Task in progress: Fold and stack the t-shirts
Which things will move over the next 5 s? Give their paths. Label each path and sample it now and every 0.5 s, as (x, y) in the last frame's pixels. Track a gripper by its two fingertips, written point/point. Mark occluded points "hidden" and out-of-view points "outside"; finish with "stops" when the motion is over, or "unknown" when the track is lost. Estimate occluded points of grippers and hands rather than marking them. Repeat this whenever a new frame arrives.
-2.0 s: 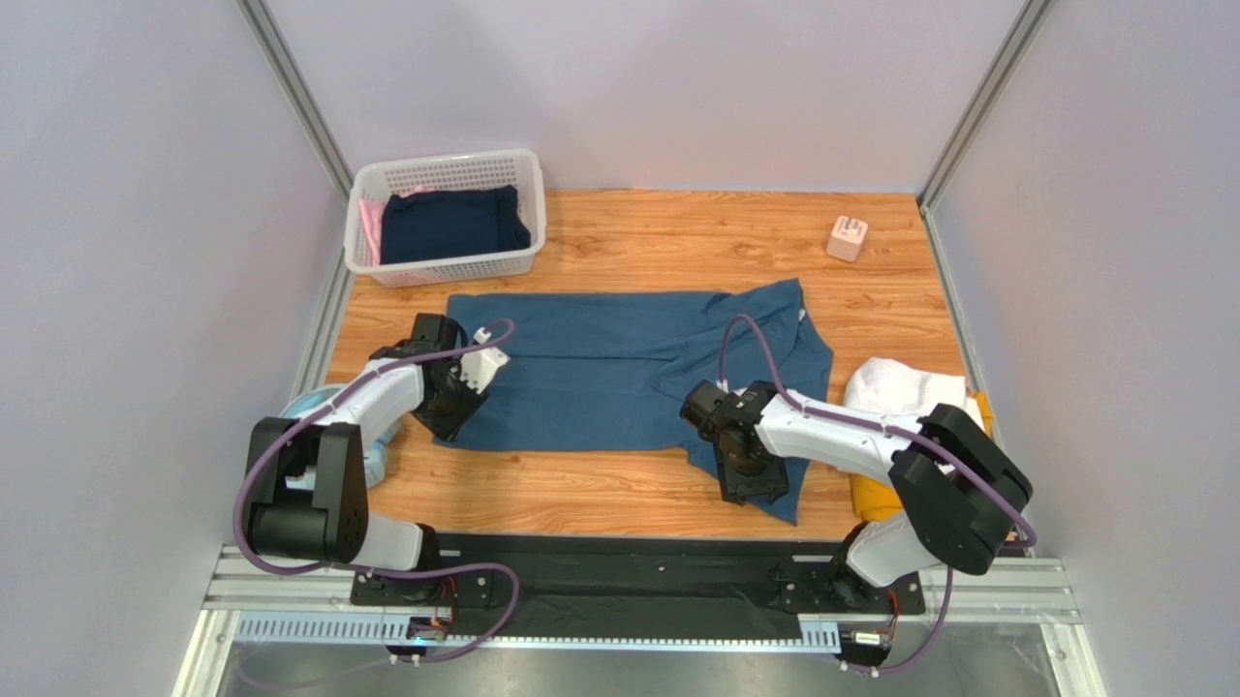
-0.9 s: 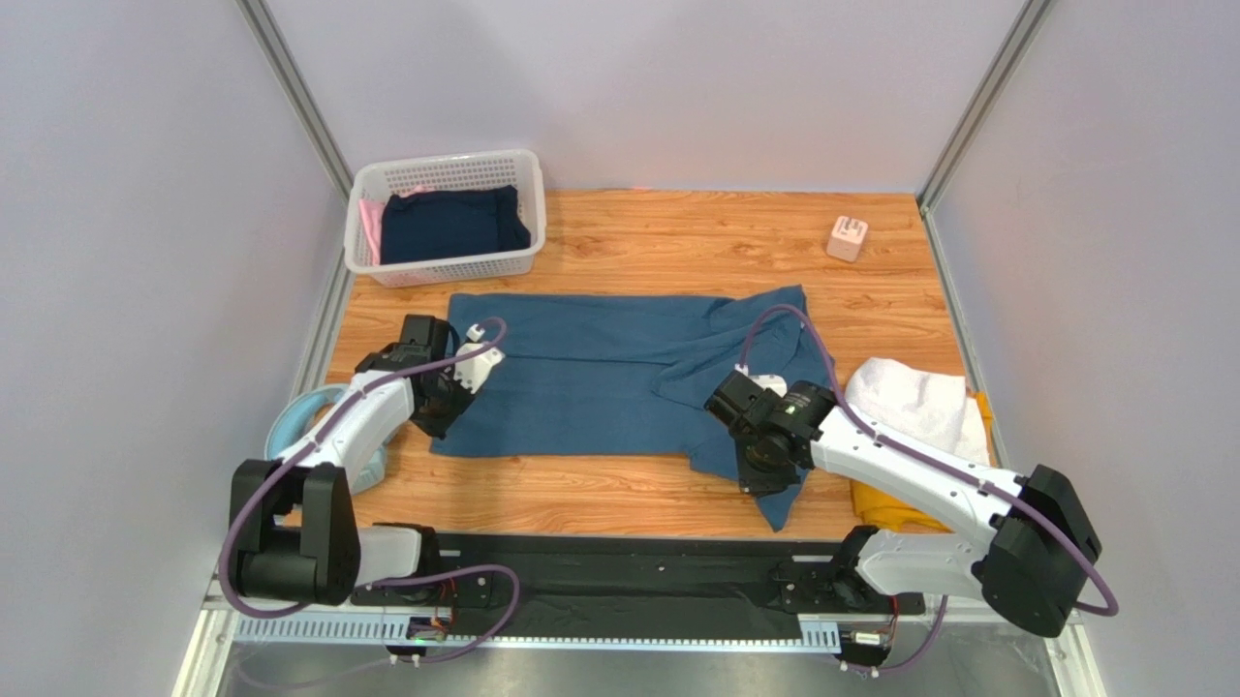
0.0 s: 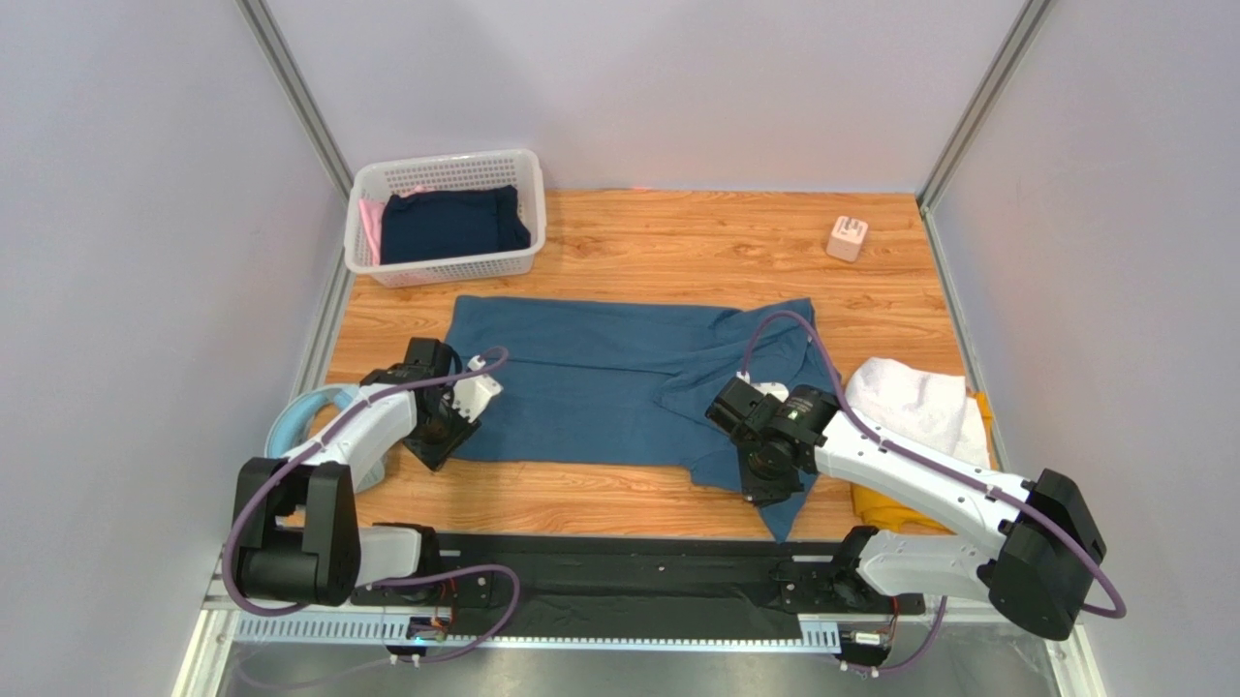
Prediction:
robot's left gripper: (426, 456)/(439, 468) (426, 442)/(453, 464) (441, 449)/(447, 453) (438, 447)/(438, 447) (428, 444)/(428, 444) (441, 367)/(441, 367) (446, 351)/(447, 351) (417, 305)/(439, 327) (485, 355)/(501, 375) (464, 363)/(480, 382) (451, 369)/(468, 387)
robot's right gripper: (759, 502)/(759, 502) (759, 504)/(759, 504) (760, 505)/(761, 505) (765, 508)/(765, 508) (769, 505)/(769, 505) (771, 452)/(771, 452) (769, 421)/(770, 421) (768, 408)/(769, 408) (758, 379)/(776, 381) (758, 358)/(789, 364) (695, 444)/(716, 445)

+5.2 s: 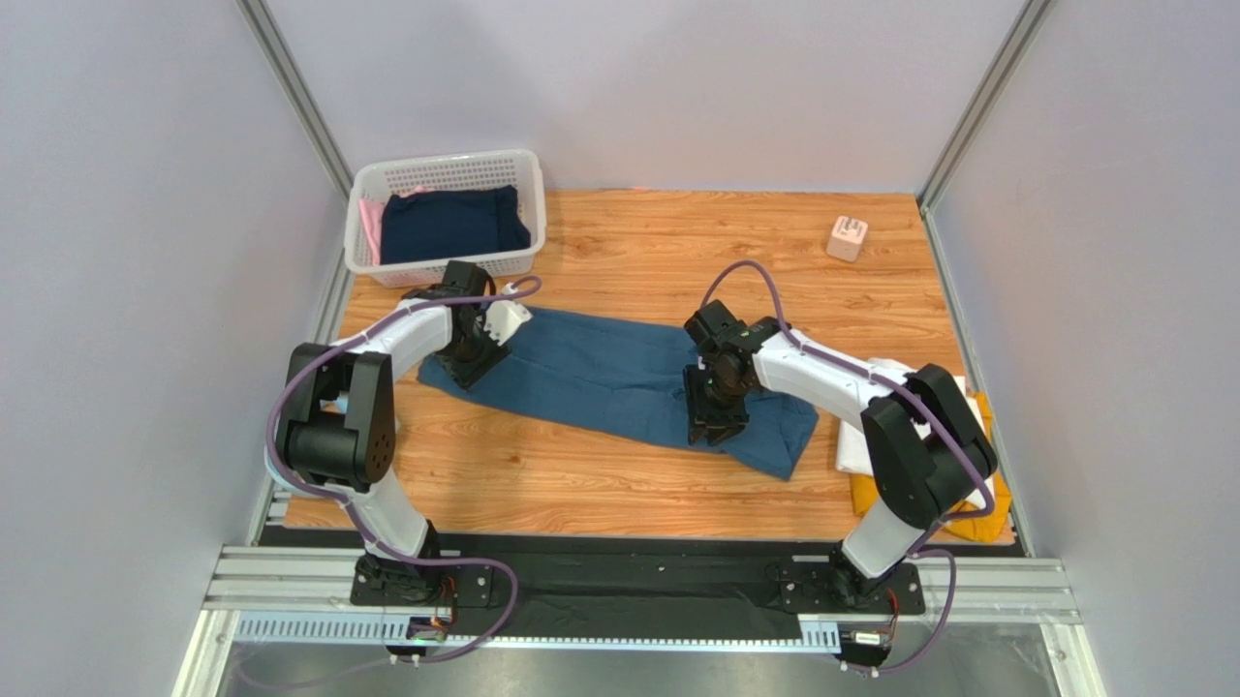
robot's right gripper: (691, 441)/(709, 441) (683, 421)/(700, 421) (688, 343)/(700, 343) (704, 297)/(721, 299) (711, 429)/(726, 429) (702, 421)/(715, 422) (703, 391)/(713, 391) (718, 346)/(727, 347) (731, 359)/(747, 359) (733, 409)/(746, 408) (723, 391)/(733, 391)

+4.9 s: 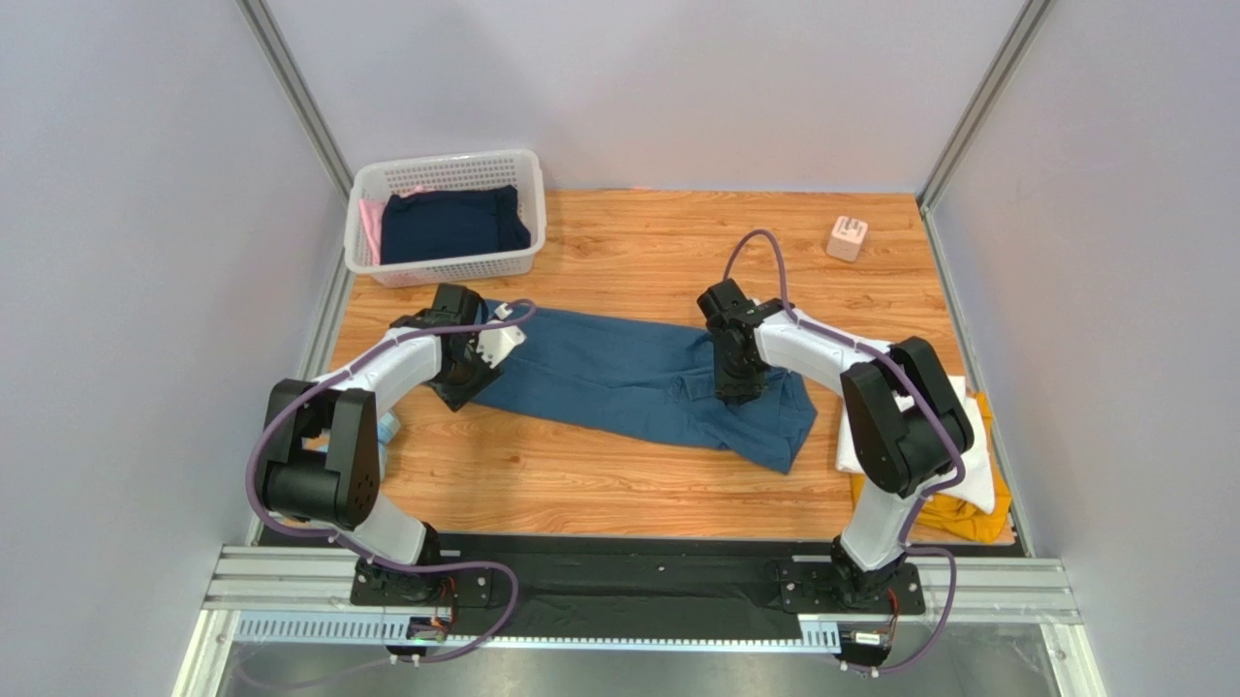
robot's left gripper: (442, 388)/(458, 406) (441, 391)/(456, 410) (440, 395)/(455, 413) (438, 395)/(453, 413) (438, 395)/(453, 413) (438, 395)/(453, 413) (437, 402)/(451, 420) (435, 402)/(450, 419) (447, 314)/(466, 331) (463, 353)/(478, 367) (451, 382)/(465, 397)
robot's right gripper: (728, 400)/(739, 400) (719, 371)/(728, 371) (707, 334)/(714, 335) (699, 314)/(717, 315) (693, 389)/(701, 389) (689, 384)/(696, 383) (691, 341)/(697, 341) (695, 321)/(715, 322) (719, 369)/(747, 375) (731, 398)/(750, 403) (754, 372)/(769, 378)

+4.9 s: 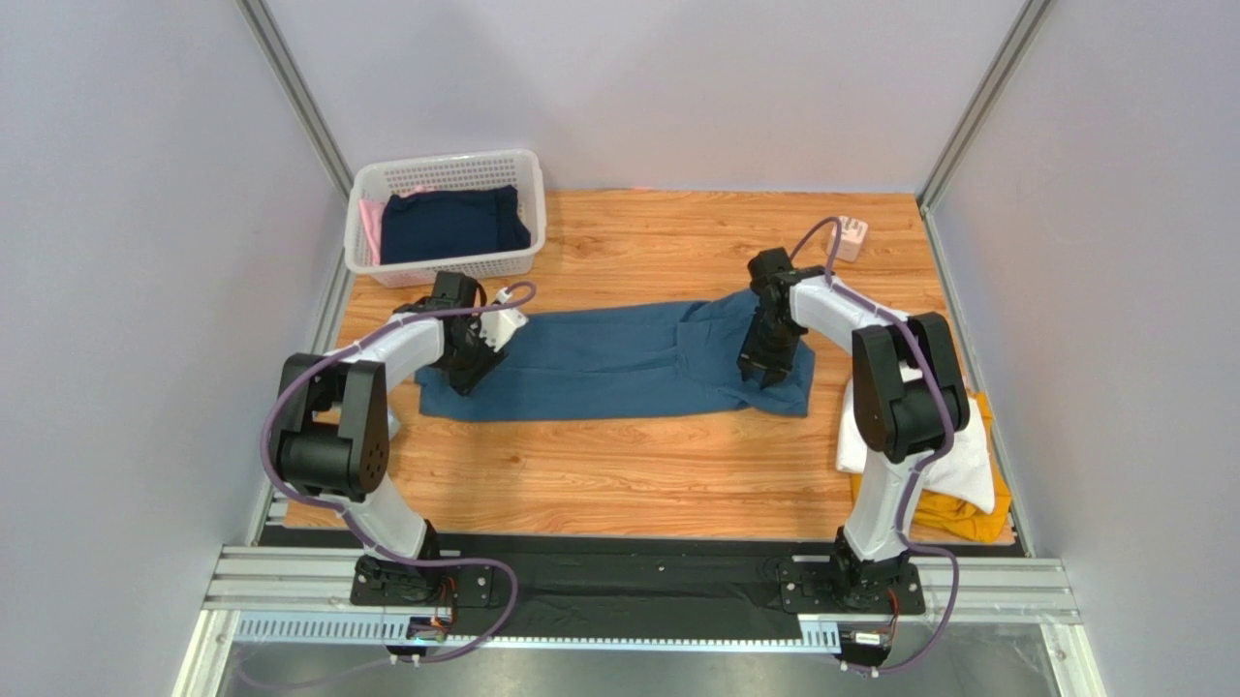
blue t-shirt: (624, 360) (628, 351) (628, 350) (627, 351) (622, 354) (624, 363) (640, 373) (648, 397) (649, 399) (649, 399) (649, 359)
robot's left gripper: (453, 376)/(468, 391) (480, 404)/(492, 421) (484, 337)/(498, 353) (473, 355)/(485, 370) (483, 381)/(492, 396) (513, 419)/(519, 434) (559, 460)/(564, 474) (612, 474)/(615, 487) (605, 321)/(612, 331) (574, 396)/(581, 405) (580, 393)/(586, 403)
robot's right gripper: (749, 379)/(765, 385) (752, 327)/(767, 333) (748, 324)/(762, 329) (749, 326)/(763, 332) (744, 304)/(758, 310) (714, 273)/(724, 282) (703, 246)/(710, 255) (701, 216)/(708, 229) (709, 234)/(723, 249) (700, 308)/(713, 320) (680, 264)/(691, 275)

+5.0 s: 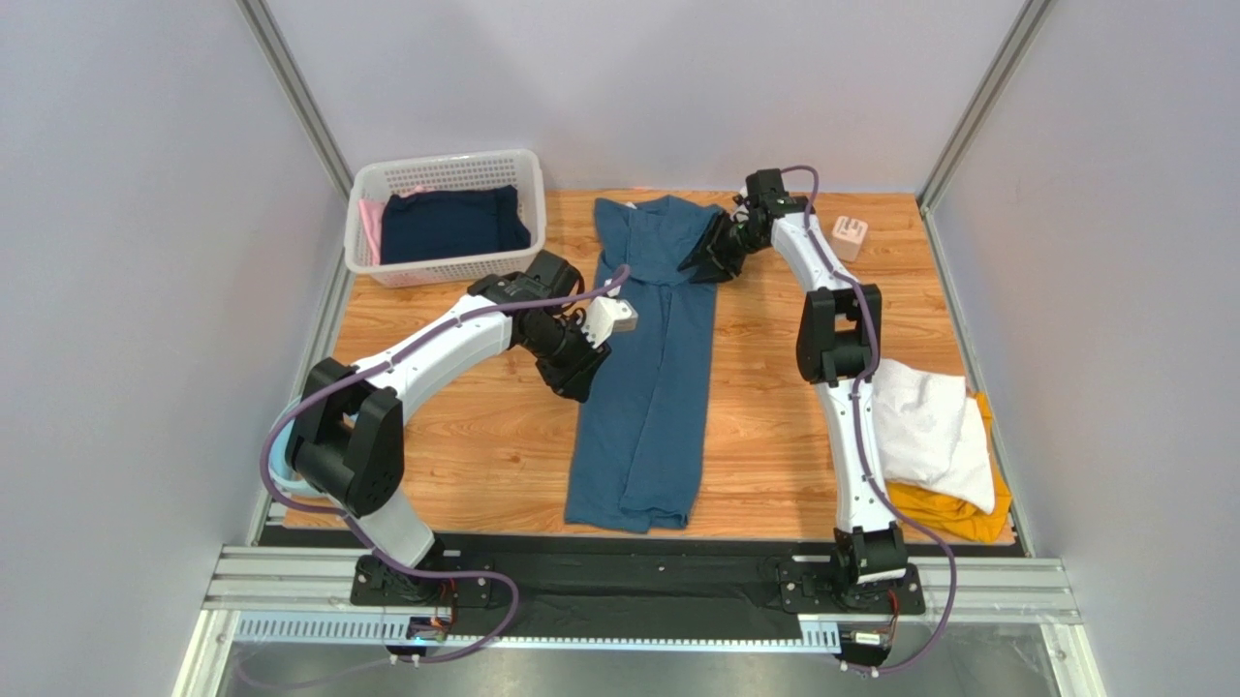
robot's left gripper: (581, 391)/(587, 400) (579, 390)/(585, 399) (595, 330)/(603, 337) (634, 326)/(641, 334) (661, 350)/(668, 358) (574, 376)/(583, 386) (562, 454)/(570, 464) (571, 470)/(582, 481) (584, 485)/(594, 496) stops
robot's right gripper: (684, 270)/(695, 281) (675, 254)/(692, 270) (665, 403)/(686, 416) (658, 478)/(677, 490) (674, 511)/(693, 521) (687, 501)/(710, 508) (694, 523)/(716, 530) (684, 496)/(704, 504) (685, 493)/(703, 501) stops

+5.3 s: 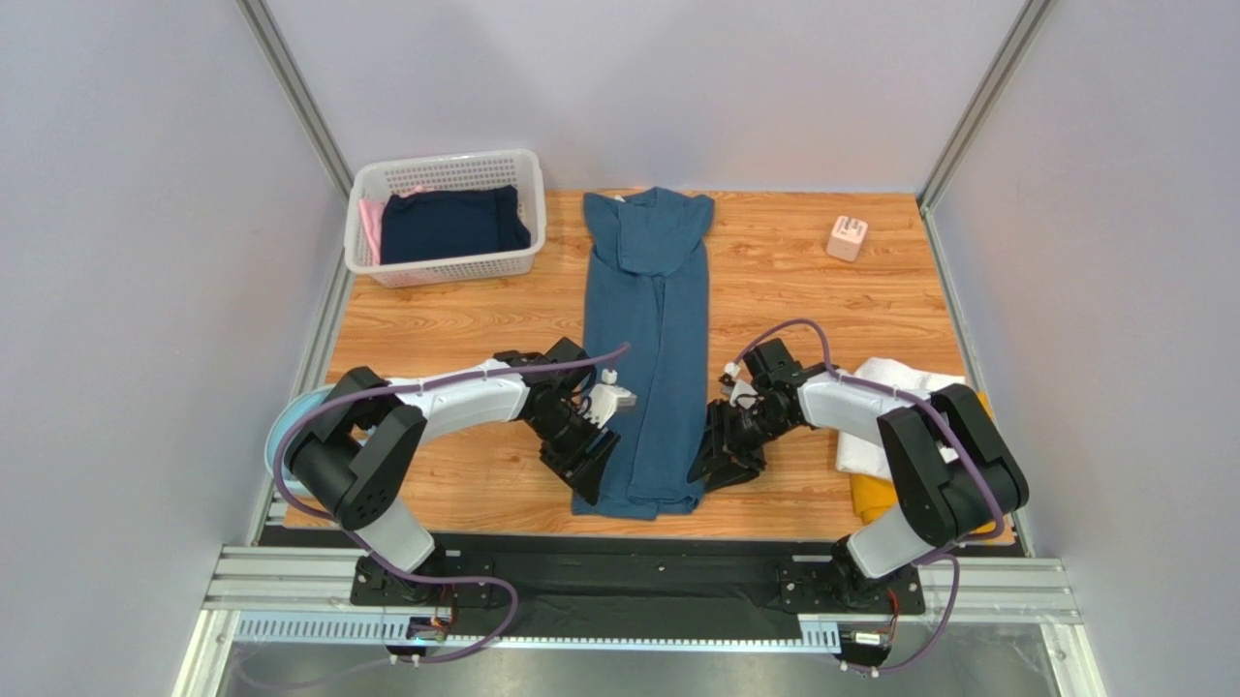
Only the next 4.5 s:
robot's left gripper: (578, 488)/(596, 503) (568, 472)/(586, 482) (581, 494)/(598, 503) (586, 501)/(586, 501) (584, 501)/(584, 501) (584, 500)/(584, 500) (586, 491)/(586, 491) (585, 495)/(585, 495) (588, 496)/(588, 496) (588, 437)/(588, 437)
robot's right gripper: (688, 479)/(704, 487) (685, 479)/(701, 487) (684, 477)/(699, 486) (686, 492)/(697, 499) (698, 490)/(726, 501) (695, 504)/(713, 514) (698, 498)/(700, 500) (703, 501)/(705, 502) (701, 488)/(702, 489) (690, 418)/(690, 418)

